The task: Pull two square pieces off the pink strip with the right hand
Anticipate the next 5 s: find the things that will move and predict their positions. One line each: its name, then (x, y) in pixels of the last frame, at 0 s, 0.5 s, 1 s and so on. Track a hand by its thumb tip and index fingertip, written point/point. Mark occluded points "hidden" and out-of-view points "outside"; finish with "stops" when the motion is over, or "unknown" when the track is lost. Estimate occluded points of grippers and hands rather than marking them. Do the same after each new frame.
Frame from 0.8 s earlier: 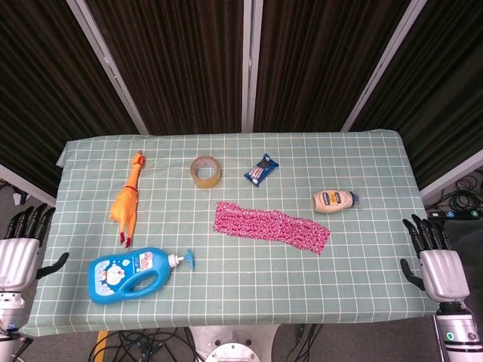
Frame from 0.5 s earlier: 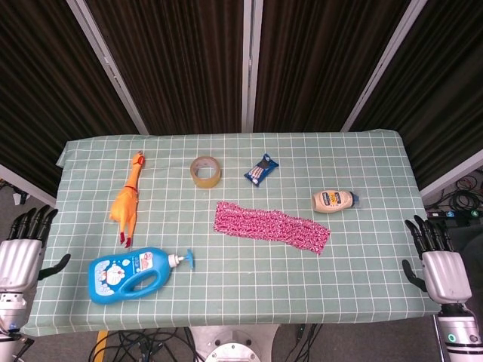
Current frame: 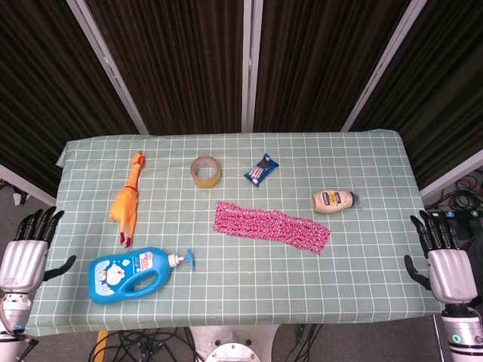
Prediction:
pink patterned card: (317, 239) (317, 239) (317, 239) (317, 239) (317, 239) (317, 239) (317, 241) (313, 248) (307, 256) (297, 267) (288, 273)
left robot hand: (75, 256)/(63, 211) (73, 257)/(64, 212) (72, 259)/(65, 214) (72, 258)/(65, 213) (74, 256)/(69, 210) (75, 254)/(71, 209) (77, 258)/(74, 212) (78, 259)/(75, 213) (78, 260)/(76, 214) (76, 260)/(73, 214) (75, 259)/(71, 213)
right robot hand: (406, 256)/(411, 216) (407, 266)/(403, 219) (402, 271)/(393, 222) (380, 269)/(366, 225) (348, 263)/(331, 227) (334, 260)/(318, 228) (334, 265)/(318, 232) (331, 276)/(313, 241) (327, 287)/(307, 251) (318, 297)/(296, 262) (313, 297)/(289, 262)

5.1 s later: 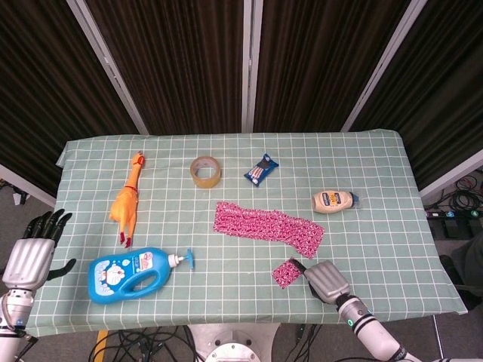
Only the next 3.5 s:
pink patterned card: (309, 244) (309, 244) (309, 244) (318, 249) (333, 260) (346, 273) (349, 277) (349, 277)
right robot hand: (314, 295)/(290, 259) (330, 270)/(310, 234) (327, 272)/(309, 238) (337, 280)/(319, 245) (352, 292)/(334, 257) (365, 300)/(352, 278) (371, 279)/(358, 258) (390, 259)/(389, 219)

